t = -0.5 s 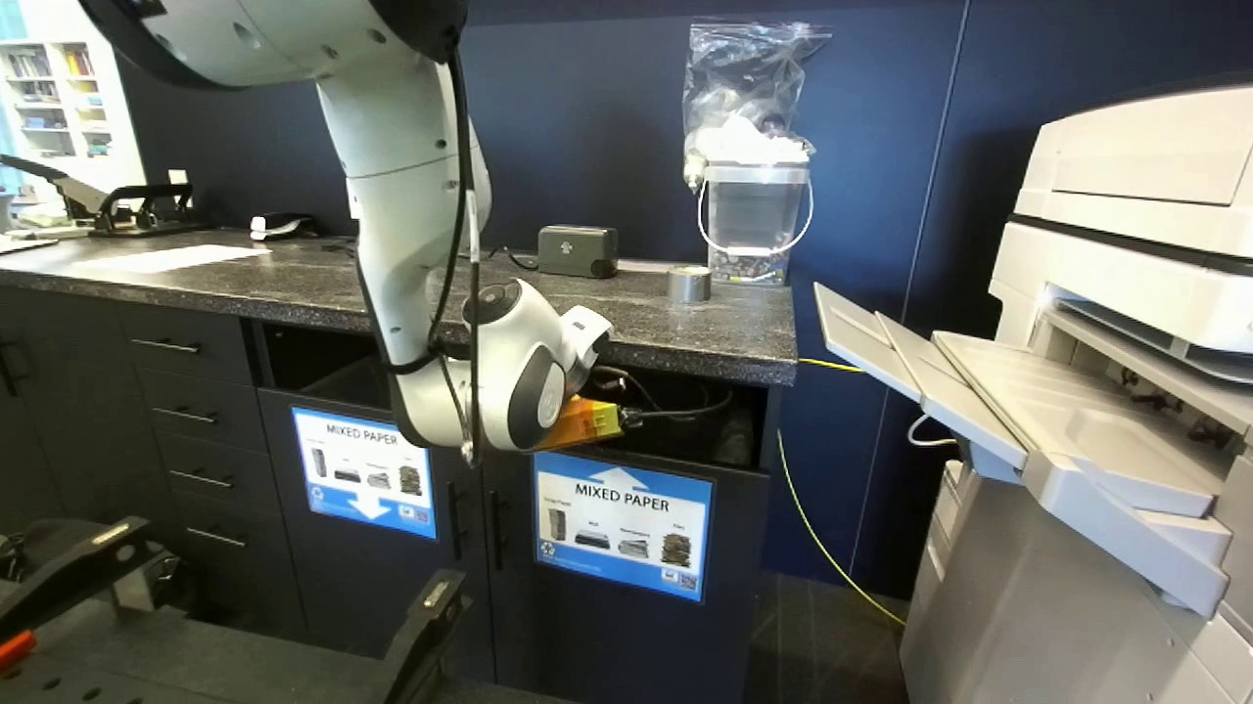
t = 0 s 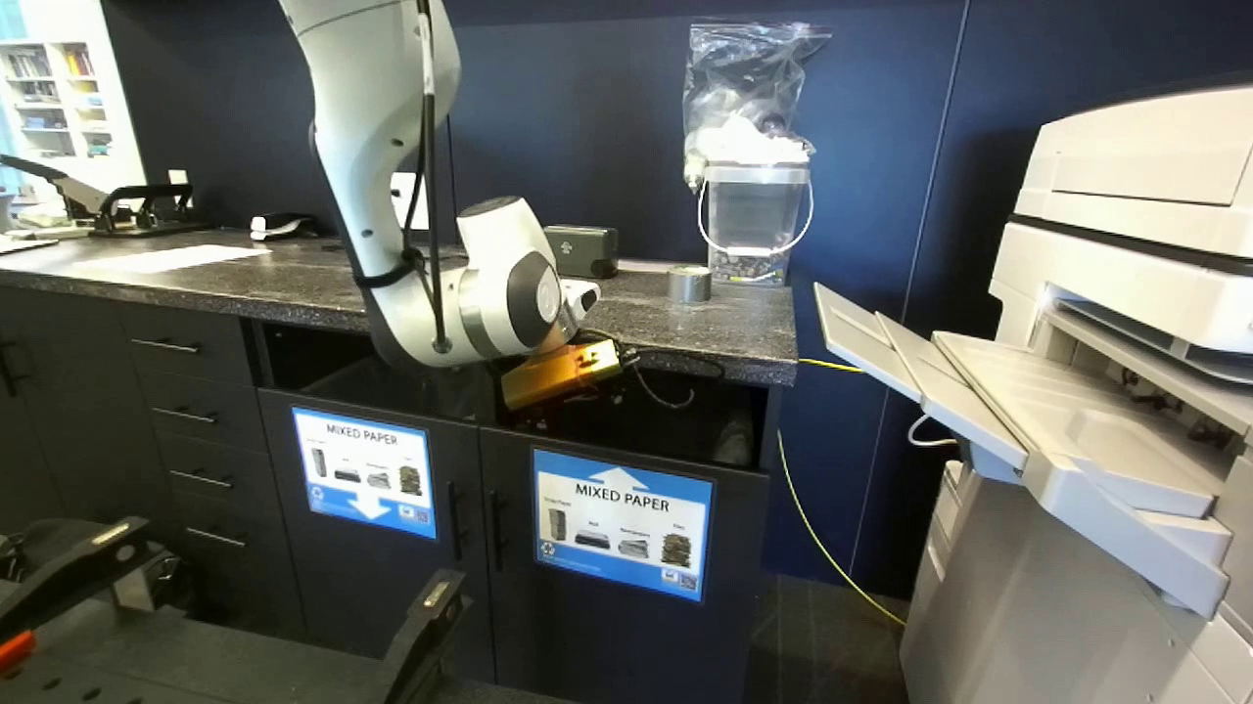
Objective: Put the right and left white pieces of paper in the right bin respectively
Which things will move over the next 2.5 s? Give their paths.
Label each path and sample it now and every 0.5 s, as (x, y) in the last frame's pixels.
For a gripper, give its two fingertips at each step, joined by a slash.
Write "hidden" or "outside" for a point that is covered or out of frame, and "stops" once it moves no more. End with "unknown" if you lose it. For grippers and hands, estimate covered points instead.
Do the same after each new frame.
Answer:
gripper: (613, 413)/(558, 433) (592, 371)/(527, 386) (603, 276)/(524, 280) (605, 165)/(503, 166) (577, 88)/(459, 91) (533, 77)/(414, 86)

